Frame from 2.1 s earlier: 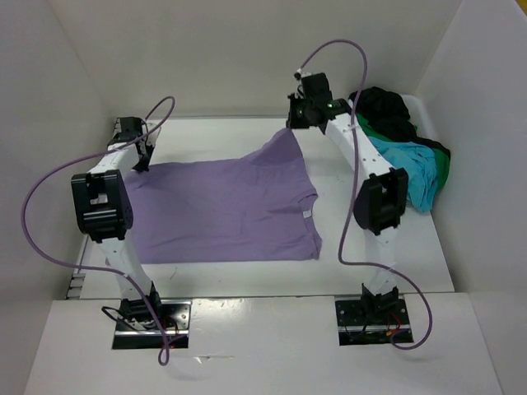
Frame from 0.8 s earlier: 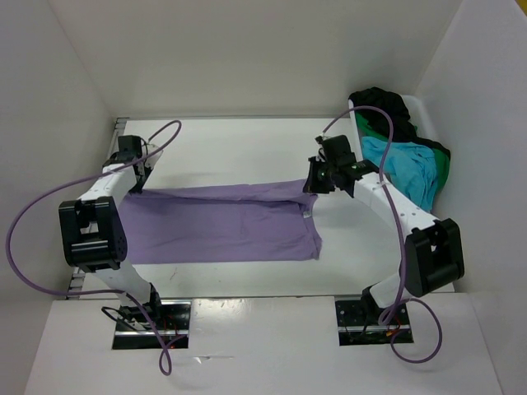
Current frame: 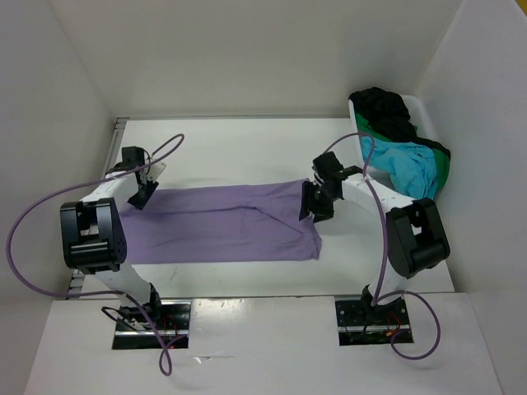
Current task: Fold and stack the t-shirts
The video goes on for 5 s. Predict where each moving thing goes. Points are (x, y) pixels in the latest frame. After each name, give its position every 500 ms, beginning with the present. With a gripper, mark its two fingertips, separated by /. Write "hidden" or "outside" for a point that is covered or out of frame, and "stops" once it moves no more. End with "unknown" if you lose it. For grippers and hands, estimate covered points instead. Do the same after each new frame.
robot's left gripper: (124, 200)/(136, 206) (115, 205)/(130, 214) (119, 214)/(134, 222) (118, 213)/(134, 222) (118, 213)/(134, 222) (118, 212)/(134, 220) (126, 189)/(143, 200) (254, 201)/(261, 221) (255, 212)/(264, 229) (257, 217)/(261, 225) (253, 221)/(261, 235)
robot's right gripper: (300, 219)/(312, 221) (295, 205)/(308, 207) (264, 187)/(279, 187) (265, 197)/(270, 197) (265, 202)/(265, 202) (256, 228)/(258, 227) (270, 218)/(273, 218) (307, 223)/(314, 224) (303, 223)/(309, 225) stops

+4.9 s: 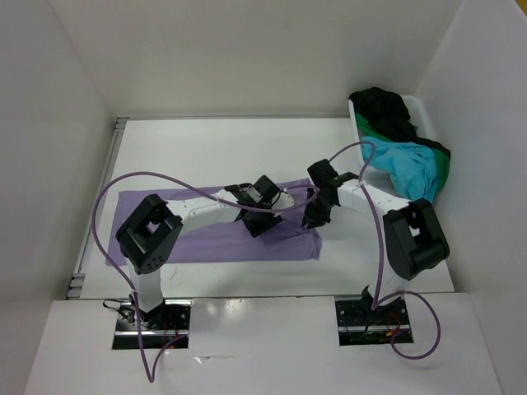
purple t-shirt: (215, 225) (215, 225) (215, 225) (215, 225) (215, 225) (215, 225) (215, 225) (214, 224) (210, 219) (199, 199) (201, 188)
robot's left gripper: (253, 220)/(260, 233) (251, 226)/(254, 233) (249, 229)/(249, 229) (246, 221)/(246, 221) (245, 219)/(245, 219) (242, 232)/(242, 232) (221, 204)/(230, 220) (109, 193)/(132, 198) (111, 193)/(126, 196) (97, 201)/(118, 205) (103, 205)/(128, 210)
robot's right gripper: (303, 225)/(307, 226) (305, 227)/(306, 227) (307, 231)/(307, 231) (308, 219)/(308, 219) (305, 226)/(305, 226) (302, 245)/(303, 245) (302, 244)/(318, 249) (306, 246)/(322, 255) (311, 252)/(311, 252) (297, 174)/(297, 174) (291, 134)/(315, 136)

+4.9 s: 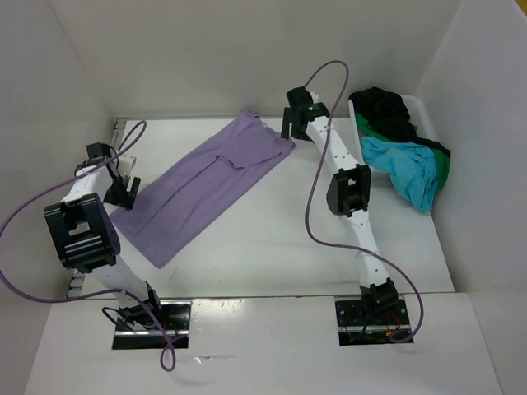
purple t-shirt: (201, 188) (201, 189) (204, 193) (204, 201) (204, 201) (205, 201) (210, 200) (233, 206) (238, 209) stops
robot's left gripper: (103, 205)/(128, 210) (114, 211)/(127, 214) (135, 236)/(135, 236) (132, 242)/(138, 245) (118, 239)/(130, 244) (115, 238)/(127, 243) (112, 231)/(127, 239) (142, 215)/(154, 227) (170, 218)/(175, 239) (190, 253)/(180, 267) (217, 261)/(201, 274)
robot's right gripper: (290, 138)/(313, 141) (259, 158)/(288, 155) (270, 216)/(298, 217) (208, 277)/(229, 275) (172, 278)/(192, 280) (175, 282)/(187, 284) (208, 275)/(208, 275) (269, 291)/(269, 291) (268, 286)/(283, 291) (268, 278)/(285, 284) (285, 258)/(301, 262)

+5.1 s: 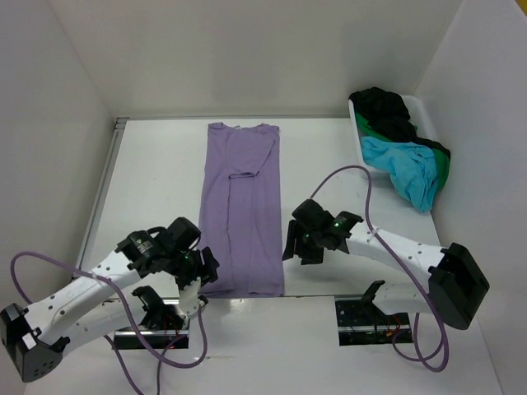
robot's left gripper: (219, 266)/(202, 278) (213, 281)/(200, 283) (208, 290)/(193, 289) (212, 288)/(203, 288) (215, 287)/(206, 288) (209, 289)/(197, 288) (212, 287)/(188, 286) (213, 288)/(197, 288) (213, 287)/(195, 285) (205, 287)/(205, 287) (214, 271)/(214, 271)
robot's right gripper: (284, 258)/(301, 262) (283, 259)/(300, 263) (283, 265)/(300, 267) (282, 266)/(299, 269) (277, 284)/(294, 285) (273, 287)/(290, 288) (272, 287)/(289, 289) (271, 287)/(288, 289) (270, 287)/(287, 289) (276, 287)/(284, 287) (278, 281)/(278, 281)

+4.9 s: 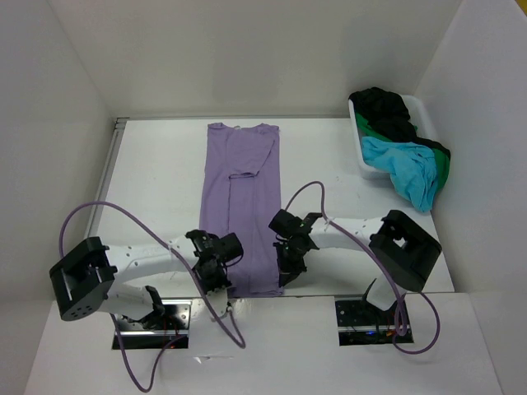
purple t-shirt: (242, 211) (242, 195) (242, 183) (242, 179) stops
robot's left gripper: (212, 280)/(212, 280) (209, 235)/(209, 235) (208, 189)/(208, 189) (208, 175)/(208, 175) (211, 172)/(211, 172) (205, 167)/(206, 175) (195, 175)/(199, 184) (196, 169)/(206, 182) (178, 170)/(193, 183) (175, 184)/(188, 196) (196, 165)/(212, 176)
robot's right gripper: (280, 285)/(280, 285) (273, 246)/(273, 246) (273, 200)/(273, 200) (275, 189)/(275, 189) (274, 186)/(282, 189) (284, 174)/(284, 174) (258, 207)/(258, 207) (262, 174)/(264, 174) (275, 174)/(284, 174) stops

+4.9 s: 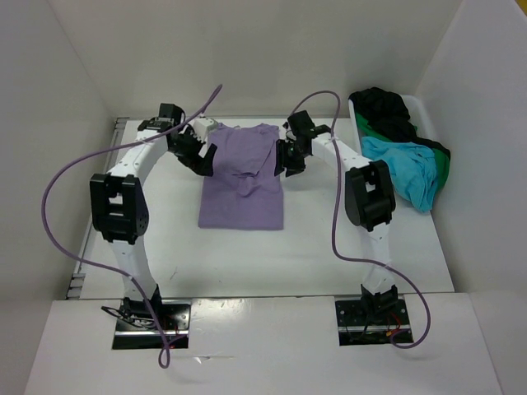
robot's left gripper: (197, 162)/(212, 174) (200, 165)/(216, 175) (202, 170)/(211, 175) (207, 178)/(214, 182) (211, 179)/(211, 179) (210, 178)/(210, 178) (209, 181)/(209, 181) (191, 173)/(207, 181) (191, 213)/(206, 222) (199, 214)/(212, 221) (207, 220)/(211, 222)
robot's right gripper: (276, 175)/(285, 175) (275, 179)/(284, 179) (273, 182)/(281, 182) (272, 178)/(274, 178) (275, 179)/(275, 179) (281, 177)/(281, 177) (281, 177)/(281, 177) (279, 175)/(295, 177) (278, 216)/(293, 218) (274, 221)/(288, 224) (277, 228)/(278, 228)

